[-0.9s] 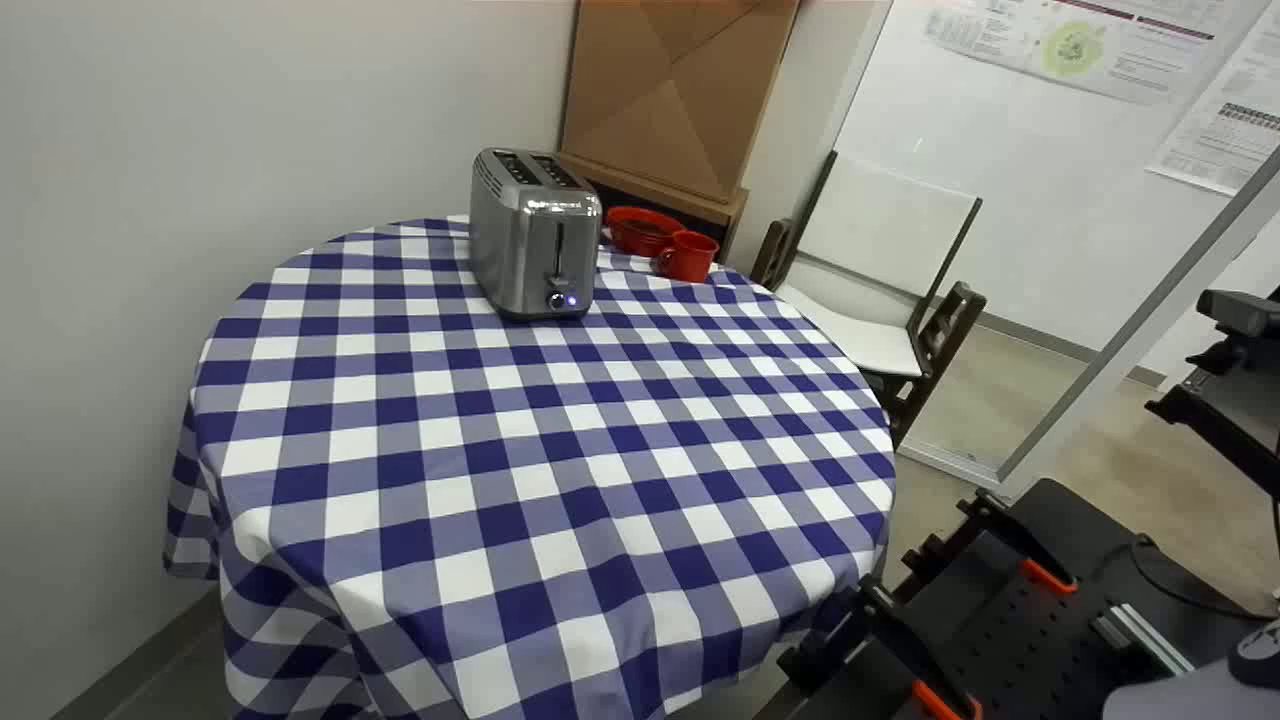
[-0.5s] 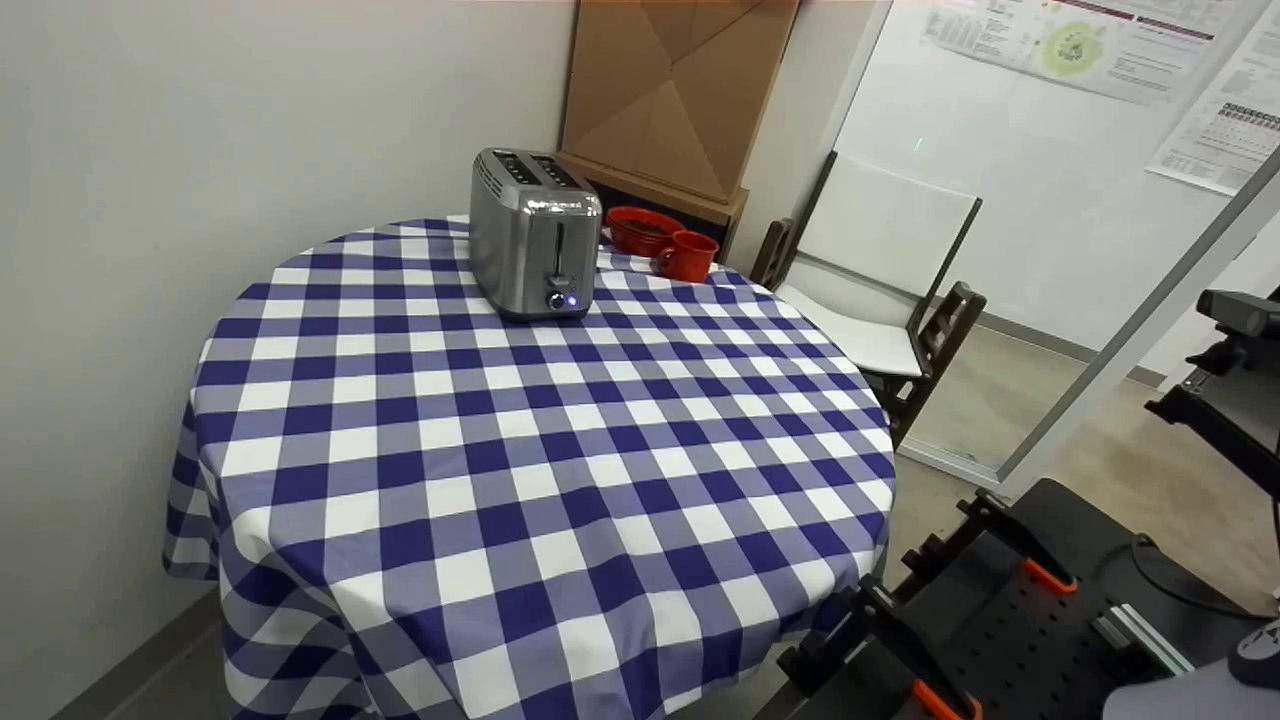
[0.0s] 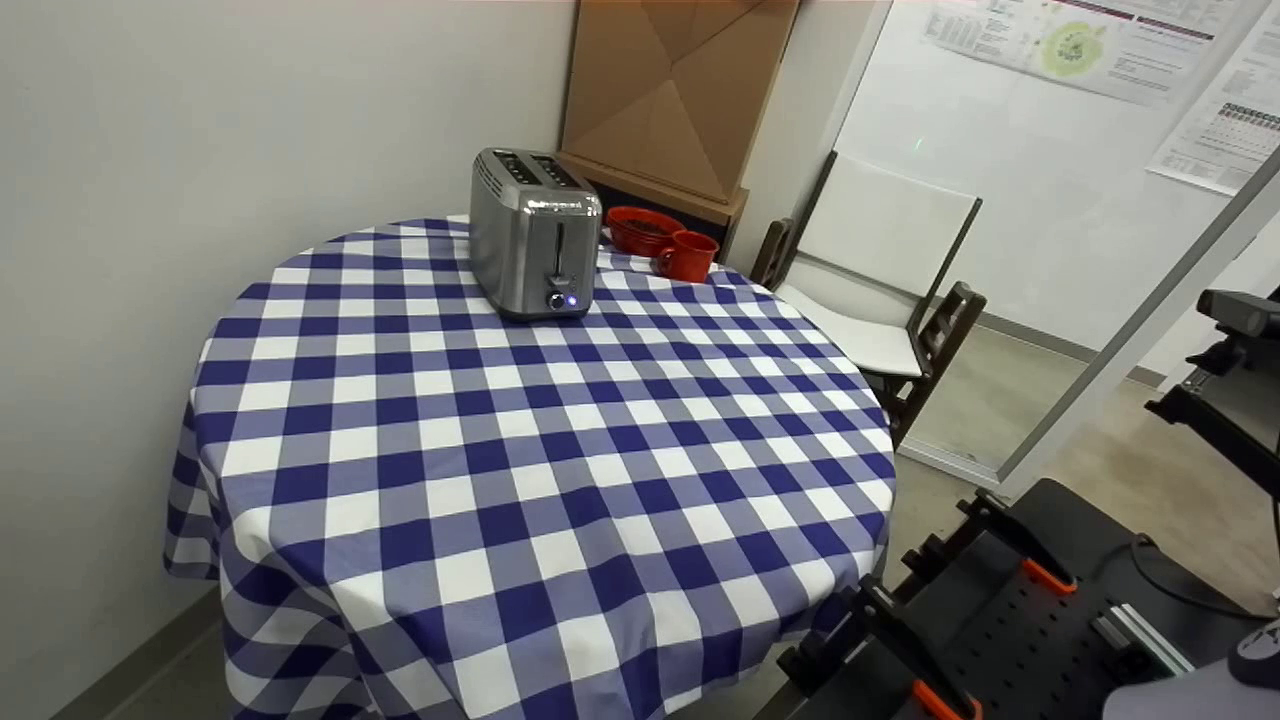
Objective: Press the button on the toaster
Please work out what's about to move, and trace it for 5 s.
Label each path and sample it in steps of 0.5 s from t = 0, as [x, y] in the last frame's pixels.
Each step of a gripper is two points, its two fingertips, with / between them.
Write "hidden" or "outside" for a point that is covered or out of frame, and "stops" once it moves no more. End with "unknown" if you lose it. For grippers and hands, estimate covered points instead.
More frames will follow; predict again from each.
gripper: outside [858, 84]/[793, 72] [790, 177]/[731, 175] [734, 234]/[679, 241] [688, 266]/[635, 276] [659, 288]/[606, 301] [641, 309]/[589, 322] [633, 301]/[581, 311] [625, 305]/[572, 313] [620, 297]/[566, 303] [621, 296]/[567, 302]

